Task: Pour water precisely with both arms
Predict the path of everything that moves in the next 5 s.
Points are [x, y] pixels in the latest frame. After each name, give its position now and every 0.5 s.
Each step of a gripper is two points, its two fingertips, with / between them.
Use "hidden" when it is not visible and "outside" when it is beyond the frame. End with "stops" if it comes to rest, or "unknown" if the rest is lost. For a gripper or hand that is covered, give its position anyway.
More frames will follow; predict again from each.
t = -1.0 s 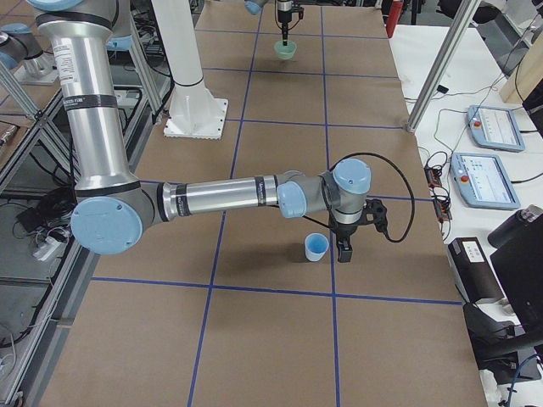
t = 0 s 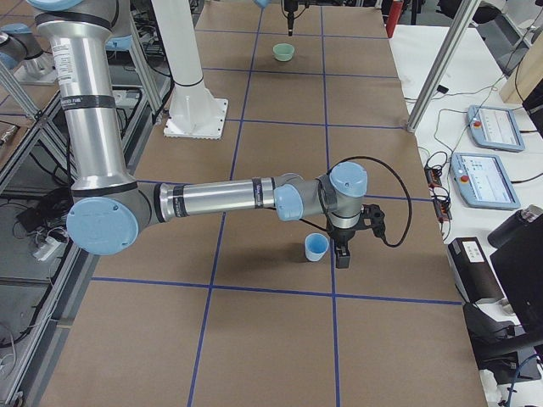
robot's left gripper: [291, 32]/[290, 38] [315, 3]/[313, 11] outside outside outside outside outside stops
robot's right gripper: [335, 239]/[340, 266] [330, 239]/[334, 266] [322, 245]/[322, 273] [312, 251]/[310, 280] [309, 255]/[306, 285] [310, 255]/[307, 284] [314, 255]/[311, 285] [312, 246]/[308, 275] stops

